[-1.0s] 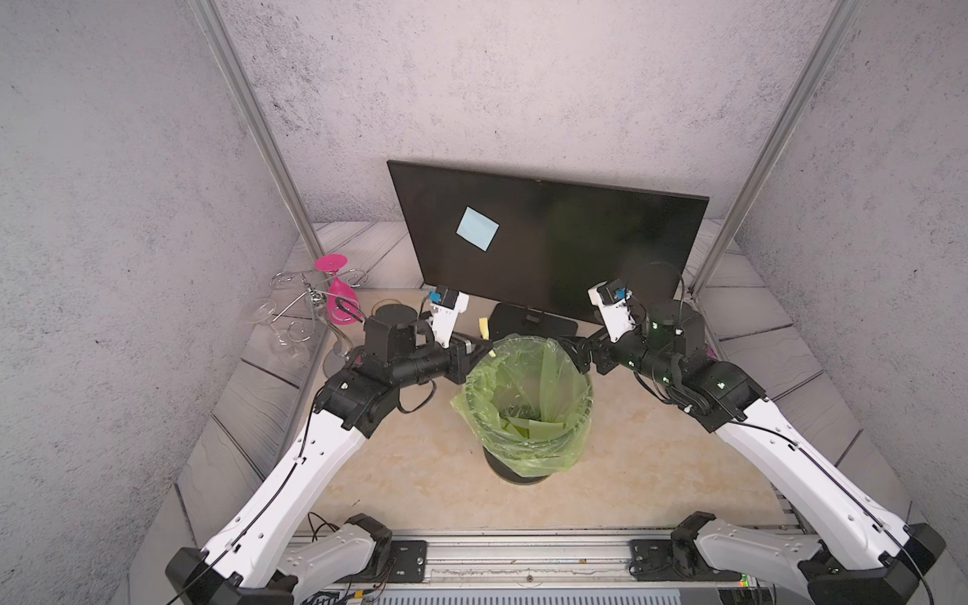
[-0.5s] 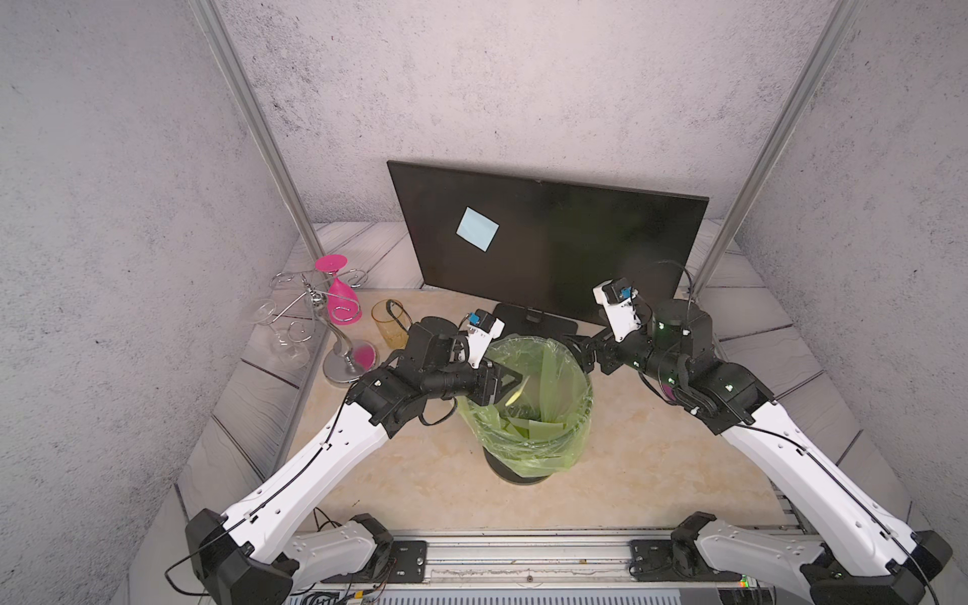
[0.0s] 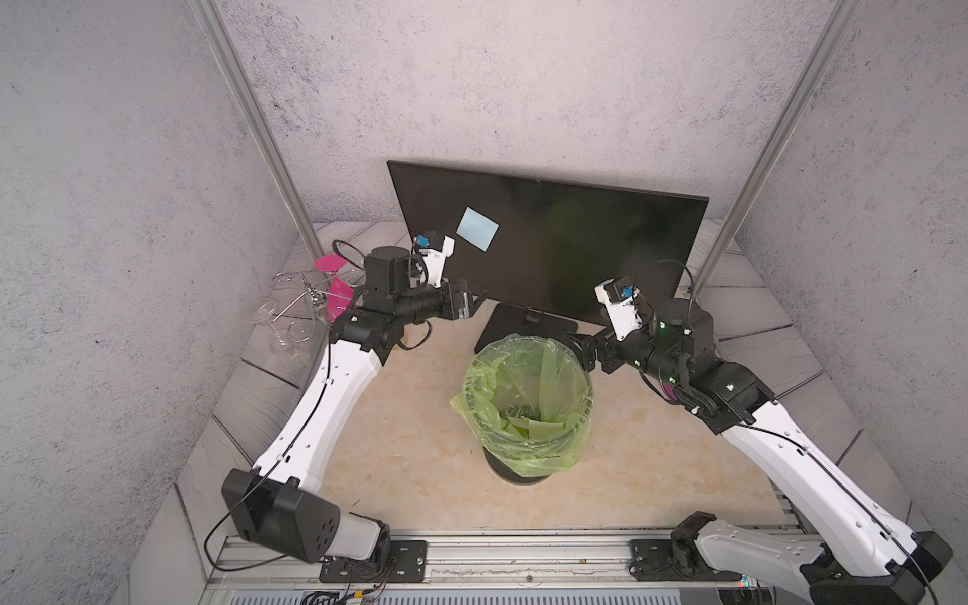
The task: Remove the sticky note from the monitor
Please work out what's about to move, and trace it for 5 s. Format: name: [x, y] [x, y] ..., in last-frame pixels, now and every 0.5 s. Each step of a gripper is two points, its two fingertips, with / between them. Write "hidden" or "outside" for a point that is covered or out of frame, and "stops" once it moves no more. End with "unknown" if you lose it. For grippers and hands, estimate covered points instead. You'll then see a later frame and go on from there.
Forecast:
light blue sticky note: [478, 228] [478, 228] [478, 228] [478, 229] [478, 230] [477, 230] [476, 230] [472, 232] [505, 330] hidden hidden
robot's left gripper: [467, 288]/[491, 290] [450, 257]/[469, 250] [453, 247]/[468, 236] [456, 233]/[469, 224] [464, 231]/[474, 225] [471, 237]/[475, 234] [473, 234]/[473, 234] [467, 235]/[467, 235] [499, 331]/[499, 331] [497, 362]/[517, 373] [392, 326]/[431, 325]
robot's right gripper: [564, 333]/[601, 311] [566, 330]/[603, 309] [564, 331]/[600, 310] [562, 329]/[597, 309] [562, 329]/[597, 309] [562, 330]/[597, 309] [562, 330]/[597, 309] [562, 330]/[597, 309] [568, 328]/[604, 306] [575, 330]/[613, 309] [618, 341]/[659, 330]

